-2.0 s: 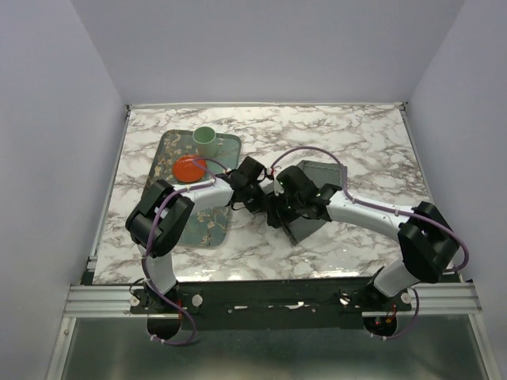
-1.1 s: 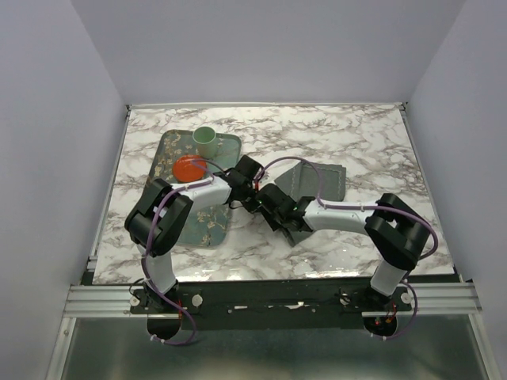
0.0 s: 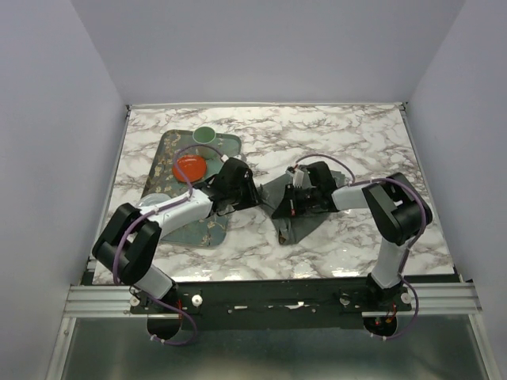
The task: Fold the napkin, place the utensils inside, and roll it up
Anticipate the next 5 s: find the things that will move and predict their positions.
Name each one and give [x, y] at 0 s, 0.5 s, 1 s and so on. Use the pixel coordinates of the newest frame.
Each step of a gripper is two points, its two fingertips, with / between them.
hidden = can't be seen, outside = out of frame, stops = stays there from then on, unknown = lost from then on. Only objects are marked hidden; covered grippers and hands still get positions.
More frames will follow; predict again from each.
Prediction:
robot's left gripper: [257, 204]/[263, 202] [273, 208]/[273, 208] [276, 208]/[276, 208] [280, 207]/[280, 207] [281, 207]/[281, 207] [280, 207]/[280, 207] [278, 205]/[278, 205] [256, 195]/[266, 193] [249, 205]/[258, 203] [261, 203]/[261, 203] [268, 201]/[268, 201]
robot's right gripper: [273, 217]/[273, 217] [274, 220]/[274, 220] [275, 219]/[276, 220] [284, 207]/[295, 205] [273, 228]/[290, 217] [277, 225]/[285, 220] [280, 220]/[281, 219] [271, 218]/[272, 218] stops

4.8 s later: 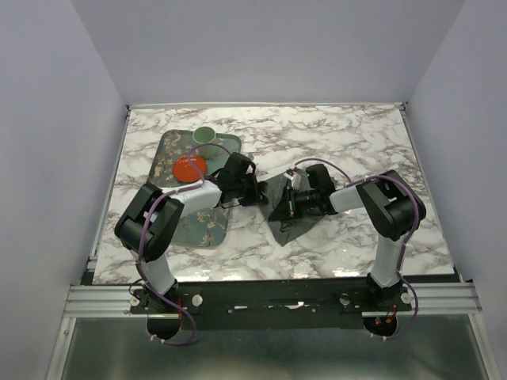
robot's right gripper: [270, 220]/[270, 220] [270, 220]/[271, 220] [271, 220]/[271, 220] [272, 219]/[272, 219] [285, 217]/[293, 217] [282, 224]/[295, 220] [287, 226]/[288, 225] [284, 226]/[293, 225] [286, 232]/[296, 231] [289, 231]/[299, 230] [270, 219]/[279, 214]

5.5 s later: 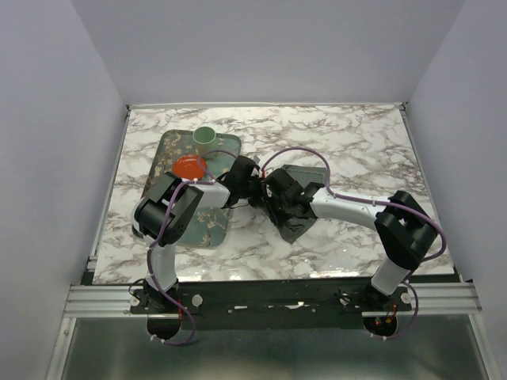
dark grey cloth napkin: [296, 199] [296, 199] [296, 198] [294, 197] [291, 195] [284, 192] [282, 192] [283, 194] [285, 196] [287, 198] [288, 199]
robot's left gripper: [276, 203]/[276, 203] [276, 203]/[276, 203] [276, 202]/[276, 202] [275, 200]/[275, 200] [274, 198]/[274, 198] [261, 185]/[264, 184] [255, 174]/[263, 172] [256, 204]/[269, 202] [254, 215]/[268, 209] [259, 210]/[269, 205] [264, 205]/[264, 205]
robot's right gripper: [272, 219]/[280, 215] [270, 222]/[282, 215] [273, 219]/[282, 215] [274, 217]/[279, 215] [272, 216]/[277, 214] [265, 213]/[268, 212] [263, 214]/[265, 213] [268, 216]/[269, 216] stops

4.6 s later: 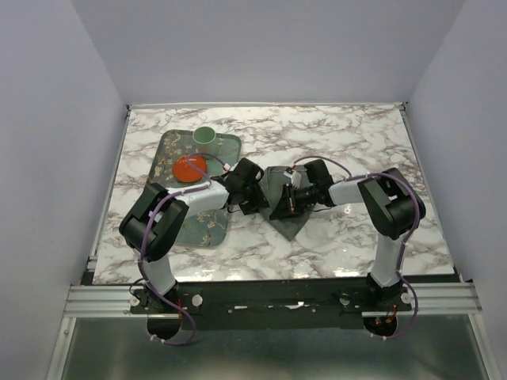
robot's left gripper: [259, 210]/[267, 205] [264, 205]/[264, 205] [265, 202]/[265, 202] [266, 202]/[266, 202] [265, 202]/[265, 202] [266, 201]/[266, 201] [262, 201]/[269, 199] [246, 196]/[260, 193] [260, 193]/[260, 193] [266, 192]/[266, 192] [265, 191]/[265, 191]

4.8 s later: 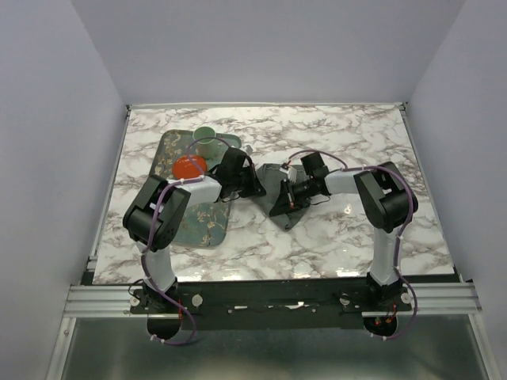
dark grey cloth napkin: [283, 192] [283, 192] [283, 192] [282, 191] [281, 190] [279, 191] [278, 196] [279, 198] stops
robot's left gripper: [265, 192]/[265, 192] [265, 191]/[265, 191] [265, 191]/[265, 191] [266, 191]/[266, 191] [265, 191]/[265, 191] [265, 191]/[265, 191] [261, 179]/[268, 177] [255, 182]/[262, 181] [268, 202]/[269, 202] [264, 201]/[264, 201] [263, 199]/[263, 199]
robot's right gripper: [272, 215]/[272, 215] [278, 208]/[284, 208] [264, 208]/[277, 199] [263, 213]/[275, 203] [266, 208]/[274, 201] [269, 206]/[271, 205] [261, 216]/[263, 216] [265, 216]/[266, 216] [271, 217]/[272, 218] [271, 217]/[272, 217] [274, 211]/[279, 211]

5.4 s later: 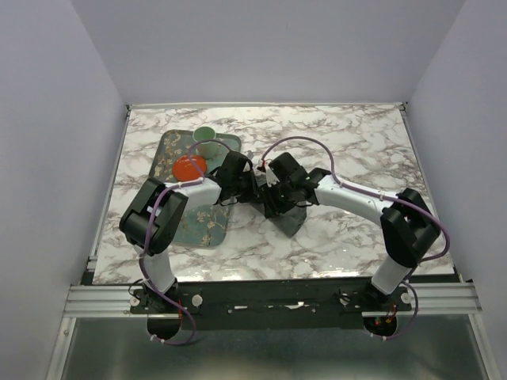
dark grey cloth napkin: [281, 202] [281, 202] [281, 202] [279, 200] [277, 197] [274, 197] [274, 200] [275, 208] [276, 213] stops
robot's left gripper: [262, 199]/[262, 199] [262, 198]/[262, 198] [263, 198]/[263, 198] [263, 198]/[263, 198] [263, 194]/[264, 194] [253, 180]/[257, 179] [257, 178]/[261, 178] [273, 185]/[274, 185] [274, 183]/[276, 182] [262, 201]/[264, 201] [265, 203]/[265, 203]
robot's right gripper: [267, 215]/[276, 210] [270, 208]/[279, 202] [265, 214]/[275, 208] [265, 216]/[276, 209] [271, 210]/[273, 209] [265, 208]/[266, 208] [266, 208]/[266, 208] [267, 217]/[268, 217] [272, 227]/[272, 227] [268, 222]/[269, 222] [268, 222]/[269, 222]

